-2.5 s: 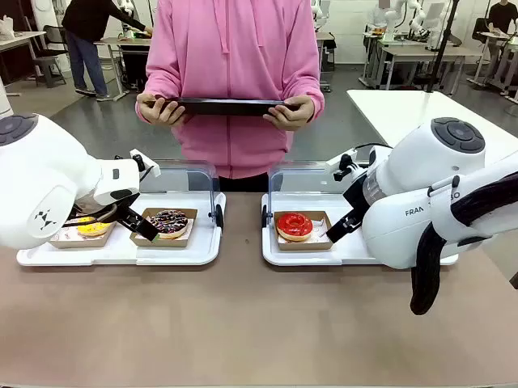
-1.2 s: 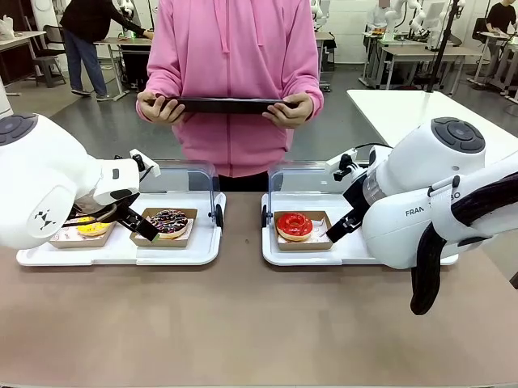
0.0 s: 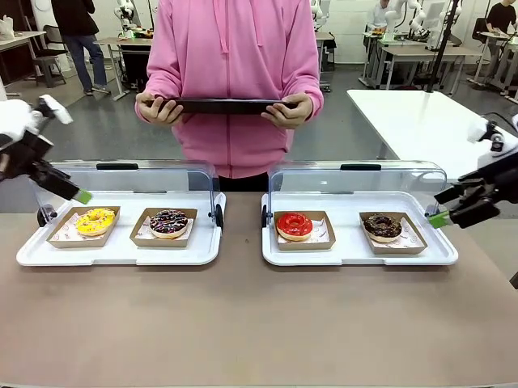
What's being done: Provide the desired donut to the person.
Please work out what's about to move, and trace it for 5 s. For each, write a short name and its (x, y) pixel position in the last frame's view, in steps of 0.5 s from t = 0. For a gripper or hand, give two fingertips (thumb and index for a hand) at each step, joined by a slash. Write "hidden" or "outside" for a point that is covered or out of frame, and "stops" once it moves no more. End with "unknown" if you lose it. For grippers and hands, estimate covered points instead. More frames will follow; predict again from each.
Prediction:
dark serving tray: (222, 107) (221, 106) (220, 106) (221, 106) (221, 107) (222, 107) (226, 109) (236, 114) (228, 110) (217, 104) (209, 101)
hand on the left: (153, 97)/(160, 99) (153, 97)/(160, 98) (152, 96)/(160, 98) (152, 97)/(159, 98) (152, 97)/(160, 99) (152, 98)/(160, 99) (157, 102)/(165, 104) (170, 110)/(176, 112) (167, 104)/(179, 110) (159, 96)/(178, 105) (151, 93)/(171, 102)
hand on the right: (282, 99)/(274, 105) (281, 99)/(273, 105) (281, 98)/(272, 104) (281, 98)/(273, 104) (281, 99)/(272, 105) (282, 101)/(273, 106) (285, 104)/(276, 114) (297, 111)/(290, 131) (296, 129)/(298, 148) (292, 145)/(300, 160) (287, 145)/(296, 160)
robot's left gripper: (85, 200)/(65, 182) (37, 196)/(21, 180) (8, 186)/outside (2, 175)/outside stops
robot's right gripper: (439, 201)/(433, 222) (468, 190)/(460, 212) (473, 175)/(467, 199) (476, 167)/(469, 191) stops

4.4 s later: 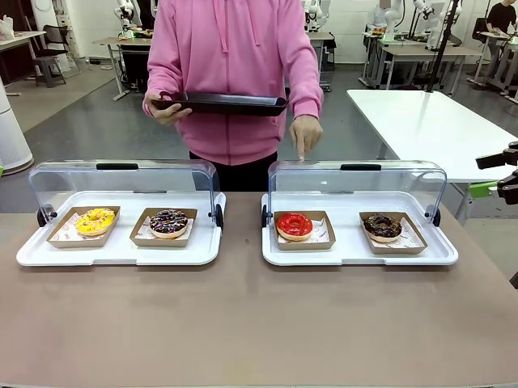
dark serving tray: (219, 104) (211, 102) (208, 100) (215, 100) (216, 100) (217, 100) (218, 100) stops
hand on the left: (160, 97)/(180, 106) (152, 94)/(173, 103) (148, 90)/(167, 99) (156, 91)/(176, 99) (157, 91)/(176, 99) (158, 91)/(177, 99) stops
robot's right gripper: (477, 165)/(471, 190) (477, 165)/(471, 190) (477, 165)/(471, 190) (477, 165)/(471, 190) (450, 165)/(448, 195) (350, 180)/(352, 212) (316, 211)/(318, 241) (317, 212)/(320, 241) (315, 226)/(320, 251) (326, 228)/(330, 253) (324, 238)/(324, 245)

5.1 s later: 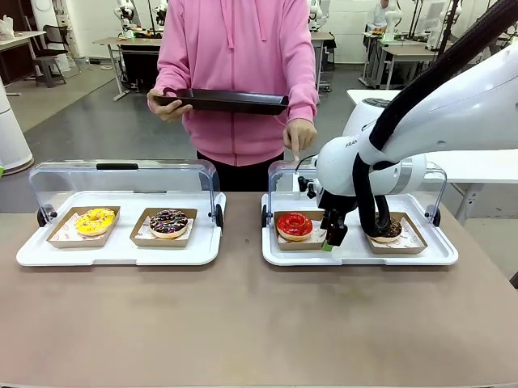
red glazed donut in a cardboard box: (303, 230) (303, 229) (309, 228) (333, 223) (349, 183) (347, 179) (348, 178) (348, 178) (347, 175) (346, 172) (335, 161)
dark serving tray: (221, 102) (221, 102) (222, 102) (222, 102) (221, 100) (224, 101) (220, 103) (211, 108) (218, 121) (224, 134) (229, 144)
hand on the left: (162, 93)/(180, 102) (162, 93)/(181, 102) (163, 93)/(181, 102) (162, 93)/(181, 102) (159, 92)/(179, 100) (164, 93)/(184, 101) (159, 94)/(177, 106) (155, 91)/(158, 103) (153, 106)/(158, 118) (151, 121)/(159, 133) (149, 133)/(159, 145)
hand on the right: (286, 145)/(296, 160) (286, 145)/(296, 160) (287, 145)/(296, 160) (286, 137)/(292, 152) (282, 97)/(265, 110) (286, 97)/(277, 114) (283, 98)/(274, 116) (273, 108)/(274, 118) (285, 116)/(285, 127) (298, 125)/(296, 136) (307, 132)/(305, 144)
robot's right gripper: (324, 238)/(325, 244) (322, 246)/(322, 248) (323, 245)/(323, 245) (364, 249)/(364, 249) (380, 210)/(380, 211) (380, 205)/(380, 205) (381, 204)/(381, 205) (381, 204)/(381, 205) (381, 204)/(381, 205) (381, 204)/(381, 205) (370, 179)/(370, 180)

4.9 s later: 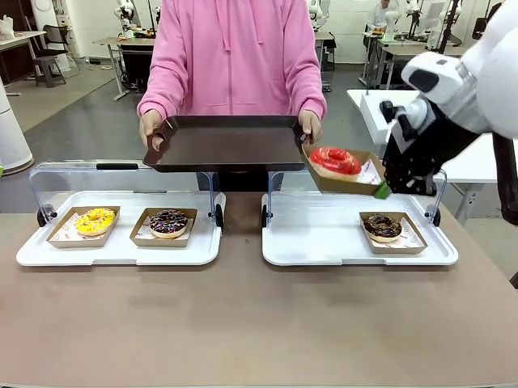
red glazed donut in a cardboard box: (346, 170) (293, 126) (261, 113) (259, 134) (260, 137) (261, 140) (261, 139) (261, 134) (262, 124) (262, 118) (262, 117)
dark serving tray: (229, 144) (228, 145) (227, 147) (227, 147) (227, 148) (227, 148) (227, 147) (228, 140) (233, 129) (235, 123) (235, 122)
hand on the left: (149, 133)/(159, 145) (148, 134)/(158, 147) (147, 136)/(157, 149) (146, 137)/(156, 150) (146, 137)/(155, 150) (146, 137)/(155, 150) (147, 135)/(156, 148) (152, 129)/(160, 141) (162, 119)/(163, 131) (171, 119)/(164, 126) (174, 120)/(164, 125)
hand on the right: (308, 132)/(305, 143) (306, 134)/(304, 146) (305, 135)/(303, 148) (304, 136)/(303, 149) (304, 137)/(303, 150) (304, 137)/(303, 150) (304, 136)/(303, 148) (303, 131)/(301, 143) (303, 120)/(303, 134) (304, 120)/(306, 129) (302, 124)/(306, 128)
robot's right gripper: (377, 194)/(378, 195) (305, 108)/(305, 109) (278, 126)/(278, 127) (279, 146)/(279, 147) (277, 141)/(278, 155) (278, 129)/(278, 149) stops

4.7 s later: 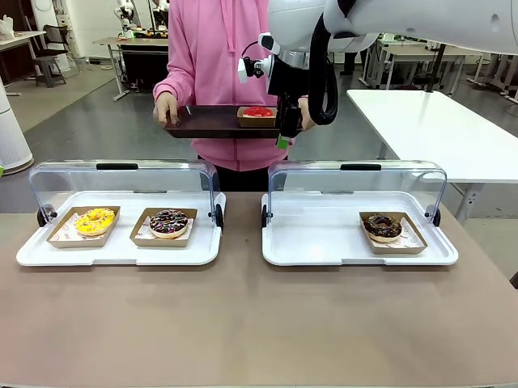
red glazed donut in a cardboard box: (262, 117) (262, 117) (262, 116) (261, 116) (261, 116) (262, 115) (258, 115) (252, 117) (264, 116) (276, 117) (276, 117)
dark serving tray: (235, 122) (234, 121) (234, 121) (234, 120) (232, 120) (234, 120) (230, 120) (224, 121) (238, 121) (250, 124) (250, 125)
hand on the left: (174, 122)/(164, 125) (174, 119)/(164, 124) (174, 116)/(164, 124) (174, 114)/(164, 123) (173, 114)/(164, 123) (175, 113)/(166, 122) (171, 113)/(162, 121) (168, 115)/(158, 123) (174, 124)/(162, 140) (175, 136)/(163, 159) (175, 137)/(163, 159)
hand on the right: (304, 124)/(307, 128) (300, 124)/(306, 128) (296, 124)/(304, 128) (293, 124)/(303, 128) (292, 124)/(303, 128) (294, 123)/(304, 127) (290, 123)/(300, 132) (284, 126)/(290, 134) (295, 124)/(301, 133) (307, 124)/(313, 135) (308, 124)/(314, 134)
robot's right gripper: (280, 127)/(281, 147) (280, 127)/(281, 147) (286, 116)/(288, 135) (384, 132)/(390, 151) (414, 160)/(411, 179) (429, 169)/(417, 183) (440, 165)/(422, 178) stops

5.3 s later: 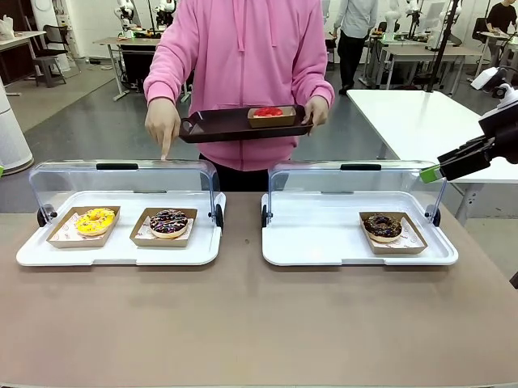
red glazed donut in a cardboard box: (272, 116) (264, 115) (261, 115) (260, 114) (260, 114) (259, 113) (258, 112) (257, 111) (260, 115) stops
chocolate donut with white stripes and sprinkles in a cardboard box: (164, 226) (164, 226) (164, 226) (164, 226) (164, 226) (164, 226) (163, 226) (163, 227) (159, 226) (150, 218) (141, 210)
dark serving tray: (246, 124) (241, 123) (238, 123) (238, 123) (238, 122) (237, 122) (236, 120) (235, 119) (234, 123) stops
hand on the left: (176, 137)/(163, 159) (175, 137)/(163, 159) (174, 137)/(163, 159) (174, 137)/(163, 159) (174, 137)/(163, 159) (175, 137)/(163, 159) (176, 137)/(163, 159) (175, 137)/(163, 159) (168, 132)/(166, 141) (171, 129)/(168, 138) (175, 127)/(170, 134)
hand on the right: (303, 123)/(310, 133) (295, 122)/(301, 132) (292, 121)/(299, 132) (292, 120)/(299, 131) (291, 120)/(298, 131) (291, 120)/(297, 130) (290, 118)/(295, 129) (288, 116)/(293, 127) (292, 121)/(299, 130) stops
robot's left gripper: outside (60, 211)/(56, 183) (108, 267)/(113, 237) (125, 256)/(129, 226) (132, 250)/(137, 228) (136, 247)/(138, 240) (139, 248)/(141, 243) (142, 243)/(142, 242) (138, 238)/(138, 238) (135, 225)/(136, 225) (126, 224)/(126, 224)

